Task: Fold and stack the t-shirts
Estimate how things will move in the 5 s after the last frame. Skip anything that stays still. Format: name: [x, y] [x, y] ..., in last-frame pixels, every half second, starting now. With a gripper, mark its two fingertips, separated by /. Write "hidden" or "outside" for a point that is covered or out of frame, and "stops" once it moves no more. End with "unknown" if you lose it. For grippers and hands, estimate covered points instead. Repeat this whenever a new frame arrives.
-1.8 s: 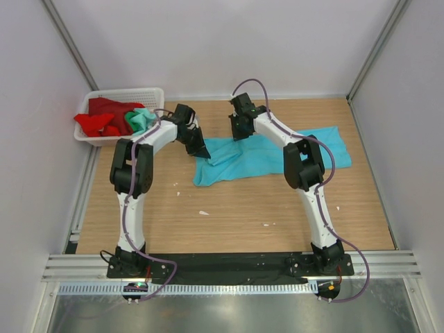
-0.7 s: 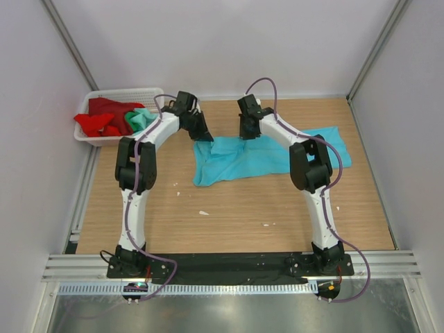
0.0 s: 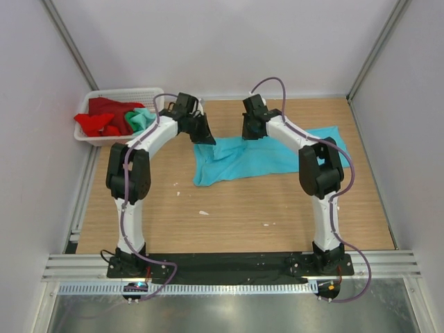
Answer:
robot's left gripper: [216, 143]/[216, 143] [220, 156]/[220, 156] [216, 172]/[224, 171] [209, 167]/[216, 164] [211, 168]/[218, 164] [213, 172]/[220, 169] [214, 171]/[220, 169] [217, 170]/[218, 169] [214, 162]/[214, 162] [213, 154]/[215, 153] [196, 158]/[207, 154]
robot's right gripper: [245, 139]/[245, 139] [250, 148]/[250, 148] [255, 156]/[266, 158] [242, 151]/[253, 153] [244, 158]/[254, 159] [245, 159]/[254, 160] [245, 159]/[254, 161] [246, 159]/[252, 160] [252, 155]/[252, 155] [251, 154]/[251, 154] [269, 142]/[282, 146]

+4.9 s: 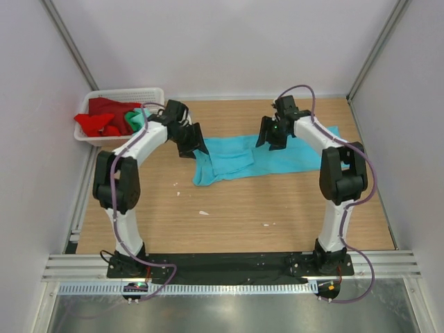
turquoise t-shirt: [269, 155] [269, 155] [269, 155] [269, 155] [269, 155] [270, 156] [270, 157] [270, 157] [272, 156] [259, 168] [257, 170]
robot's left gripper: [197, 158]/[208, 153] [199, 178]/[210, 175] [199, 182]/[209, 180] [199, 185]/[205, 183] [198, 184]/[198, 184] [195, 185]/[200, 184] [193, 170]/[201, 168] [207, 177]/[213, 176] [205, 174]/[211, 173] [188, 159]/[195, 159] [187, 149]/[202, 144]
robot's right gripper: [258, 146]/[270, 149] [313, 162]/[325, 171] [330, 164]/[340, 174] [335, 161]/[344, 169] [345, 166]/[345, 166] [346, 166]/[349, 170] [337, 150]/[349, 159] [298, 144]/[313, 148] [287, 156]/[302, 158] [272, 178]/[288, 184] [276, 157]/[294, 160]

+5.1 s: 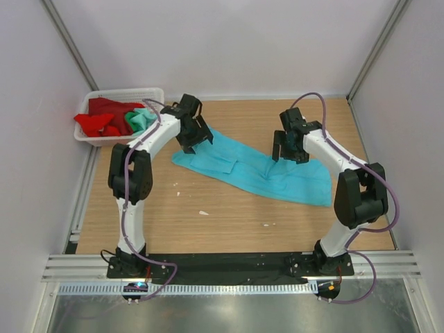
turquoise t-shirt: [257, 170] [257, 170] [251, 160] [245, 151] [233, 162] [228, 166] [228, 166] [228, 166] [232, 167] stops
robot's left gripper: [196, 152]/[211, 143] [202, 154]/[216, 143] [197, 134]/[211, 126] [197, 121]/[211, 115] [199, 119]/[213, 115] [199, 121]/[215, 119] [195, 99]/[212, 96] [205, 126]/[220, 124] [225, 126]/[239, 125] [216, 101]/[235, 98] [177, 179]/[196, 175]
robot's right gripper: [277, 161]/[296, 162] [279, 173]/[298, 174] [274, 170]/[293, 169] [270, 173]/[288, 172] [249, 196]/[268, 196] [230, 200]/[252, 199] [255, 169]/[279, 170] [262, 174]/[286, 175] [260, 174]/[283, 175] [262, 194]/[284, 196] [242, 200]/[261, 197]

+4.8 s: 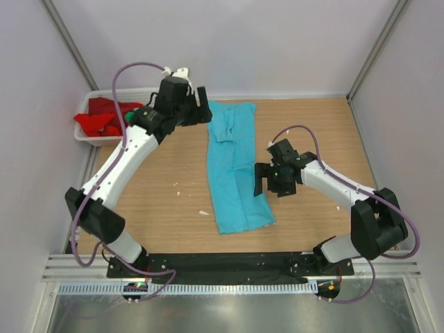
turquoise t-shirt: [235, 167] [231, 168] [228, 169] [227, 170] [227, 170] [227, 170] [227, 170] [227, 170] [228, 166] [229, 150] [230, 144]
robot's left gripper: [192, 117]/[212, 115] [170, 190]/[189, 185] [168, 202]/[188, 197] [180, 218]/[192, 214] [183, 219]/[196, 214] [184, 227]/[196, 221] [189, 228]/[196, 224] [195, 229]/[195, 229] [198, 213]/[198, 213] [211, 155]/[211, 155] [208, 142]/[208, 142]
robot's right gripper: [255, 195]/[277, 196] [240, 208]/[258, 203] [219, 216]/[239, 213] [230, 213]/[247, 215] [241, 230]/[253, 233] [237, 230]/[248, 234] [241, 233]/[251, 236] [246, 236]/[247, 237] [246, 225]/[246, 225] [256, 165]/[256, 165] [256, 147]/[256, 147]

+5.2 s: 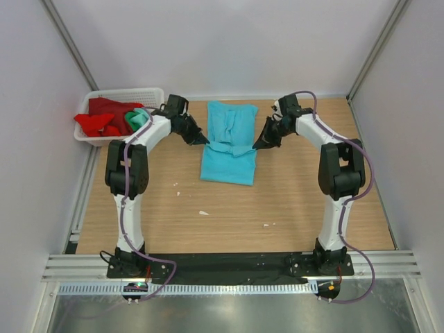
robot's left gripper: [208, 142]/[208, 142] [206, 142]/[206, 142] [207, 142]/[209, 139] [191, 140]/[197, 136] [209, 169]/[213, 167] [208, 175]/[211, 174] [219, 141]/[221, 139] [221, 142]/[222, 140] [219, 138]/[221, 136] [198, 129]/[204, 126] [197, 180]/[201, 173]
robot's right gripper: [255, 148]/[255, 148] [252, 146]/[252, 146] [252, 145]/[252, 145] [259, 140]/[270, 142] [230, 158]/[241, 158] [227, 136]/[238, 137] [244, 126]/[255, 128] [252, 138]/[252, 138] [256, 137]/[256, 137] [262, 137]/[275, 143] [254, 176]/[264, 185]

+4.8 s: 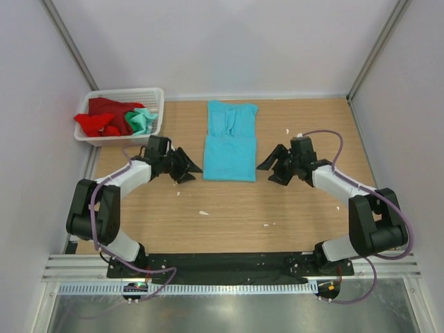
turquoise t-shirt: [230, 142] [230, 142] [230, 142] [230, 142] [230, 142] [230, 142] [228, 144] [225, 174] [224, 188] [223, 190] [224, 185]
robot's left gripper: [195, 176]/[201, 170] [201, 179]/[205, 172] [199, 181]/[206, 175] [200, 181]/[207, 175] [201, 181]/[208, 175] [204, 179]/[208, 176] [203, 183]/[203, 183] [198, 213]/[198, 213] [189, 227]/[189, 227] [191, 199]/[191, 199] [194, 177]/[194, 177]
robot's right gripper: [258, 168]/[268, 178] [253, 178]/[261, 186] [246, 176]/[254, 180] [247, 176]/[254, 180] [248, 177]/[253, 180] [248, 178]/[251, 180] [250, 182]/[250, 182] [253, 214]/[253, 214] [251, 235]/[251, 235] [252, 212]/[252, 212] [253, 186]/[253, 186]

